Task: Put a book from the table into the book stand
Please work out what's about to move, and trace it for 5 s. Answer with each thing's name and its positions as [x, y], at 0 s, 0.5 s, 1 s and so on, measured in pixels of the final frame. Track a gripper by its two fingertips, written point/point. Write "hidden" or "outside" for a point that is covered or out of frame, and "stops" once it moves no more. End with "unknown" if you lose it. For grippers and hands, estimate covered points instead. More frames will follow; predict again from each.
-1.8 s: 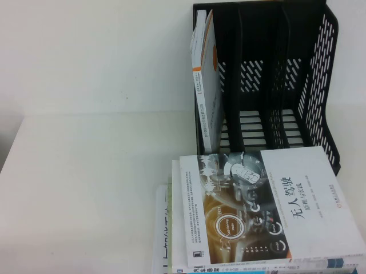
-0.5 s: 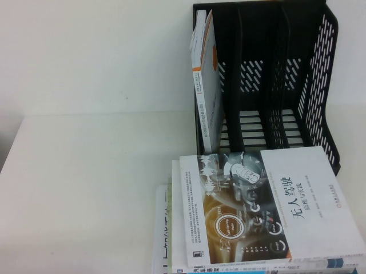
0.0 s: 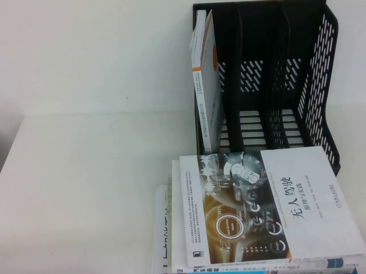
white book with brown steering wheel cover: [263, 205] [263, 205] [263, 205] [263, 205] [263, 205] [263, 205] [263, 205] [257, 204] [247, 203] [237, 205] [226, 206]
robot's left gripper: outside outside outside outside outside outside [56, 201]/[56, 201] [71, 205]/[71, 205] [87, 175]/[87, 175] [98, 175]/[116, 157] [120, 184]/[133, 168]
robot's right gripper: outside outside outside outside outside outside outside [349, 217]/[349, 217] [341, 188]/[341, 188] [340, 196]/[341, 196] [319, 200]/[319, 200]

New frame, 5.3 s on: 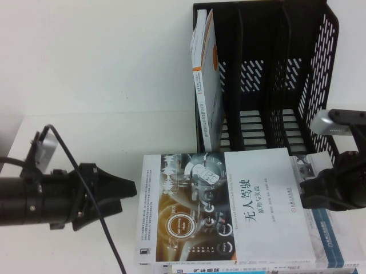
white book with brown steering wheel cover: [220, 207] [220, 207] [215, 207] [203, 207] [191, 208] [191, 202] [178, 171] [206, 117] [212, 27] [224, 60] [230, 71]
robot's left gripper: [126, 204]/[138, 189] [141, 211]/[149, 188] [144, 212]/[151, 188] [144, 212]/[151, 188] [144, 213]/[150, 199] [146, 207]/[148, 203] [138, 159]/[139, 155] [165, 102]/[168, 98] outside [198, 44]/[203, 40] [211, 54]/[217, 52]
robot's right gripper: [302, 203]/[303, 203] [302, 203]/[302, 203] [292, 207]/[292, 207] [286, 205]/[286, 205] [272, 206]/[272, 206] [295, 206]/[296, 206] [361, 185]/[361, 185] outside outside outside outside

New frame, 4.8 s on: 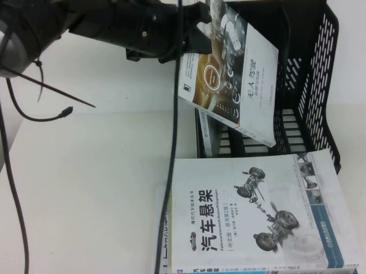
white book with brown steering wheel cover: [230, 70] [228, 74] [234, 79] [234, 64] [235, 68] [249, 66] [243, 69] [237, 68] [243, 69] [247, 71] [241, 66]
robot's left gripper: [205, 50]/[210, 47] [203, 60]/[209, 58] [214, 66]/[219, 64] [212, 45]/[218, 42] [206, 57]/[212, 54] [237, 45]/[243, 42] [222, 51]/[228, 48] [205, 46]/[211, 44] [211, 48]/[217, 45] [225, 57]/[231, 54] [217, 52]/[223, 50]

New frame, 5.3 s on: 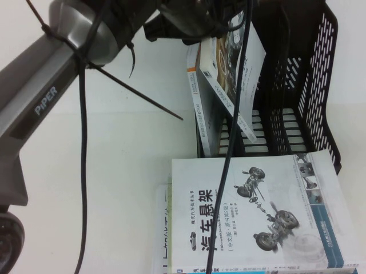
white book with brown steering wheel cover: [234, 58] [238, 70] [246, 80] [259, 89] [267, 90] stops
robot's left gripper: [212, 33]/[218, 31] [216, 47]/[222, 44] [226, 59]/[232, 57] [240, 36]/[269, 25] outside outside [169, 74]/[169, 74] [173, 90]/[173, 90] [80, 147]/[80, 147] outside outside

